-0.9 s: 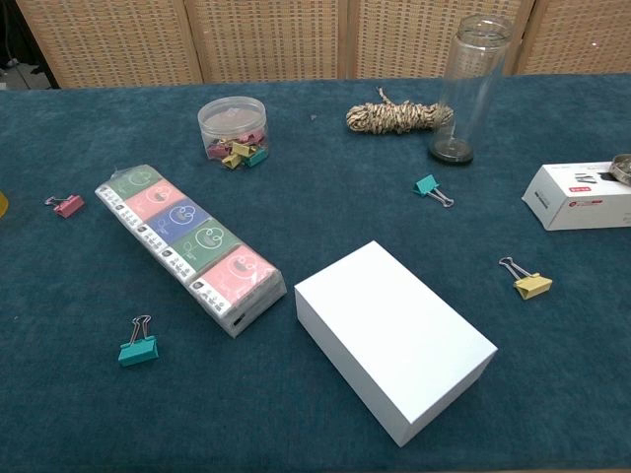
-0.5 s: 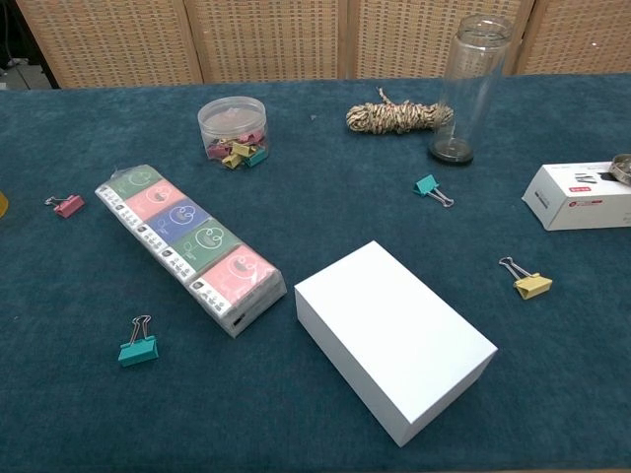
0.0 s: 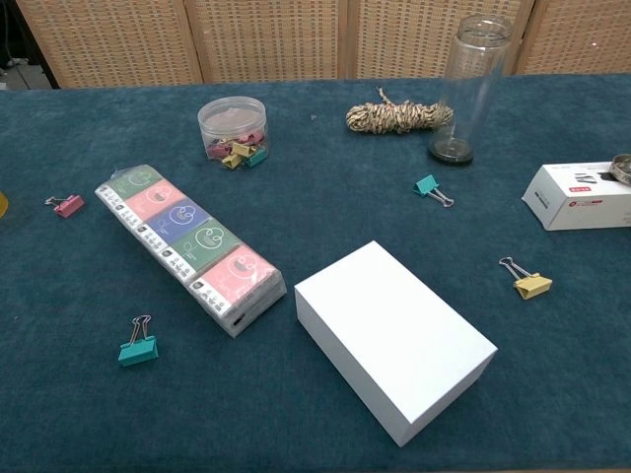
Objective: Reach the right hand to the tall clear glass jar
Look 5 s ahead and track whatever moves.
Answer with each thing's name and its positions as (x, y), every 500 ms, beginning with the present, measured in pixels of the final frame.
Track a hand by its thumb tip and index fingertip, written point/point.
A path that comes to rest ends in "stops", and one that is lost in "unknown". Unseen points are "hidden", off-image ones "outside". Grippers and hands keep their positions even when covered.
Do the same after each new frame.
round metal tea strainer: (628, 169) (628, 169) (628, 169) (628, 169) (628, 169) (627, 168) (627, 145) (613, 28) hidden hidden (493, 11)

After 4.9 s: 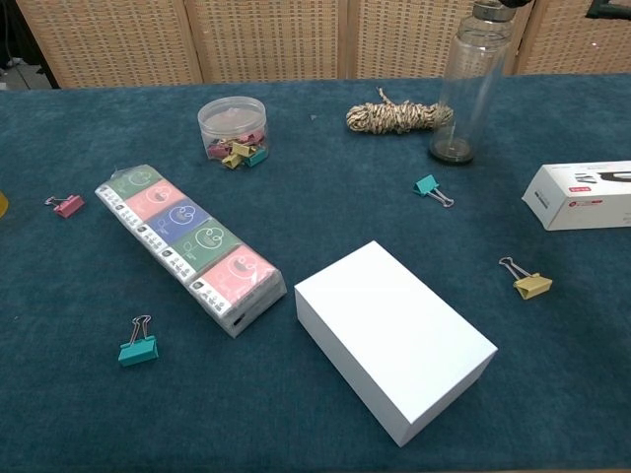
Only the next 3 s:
round metal tea strainer: (494, 10) (490, 17) (487, 23) (485, 30) stops
right black robot hand: (506, 2)/(495, 0) (501, 6)/(492, 2) (497, 11)/(490, 5) (496, 12)/(484, 6) outside outside outside

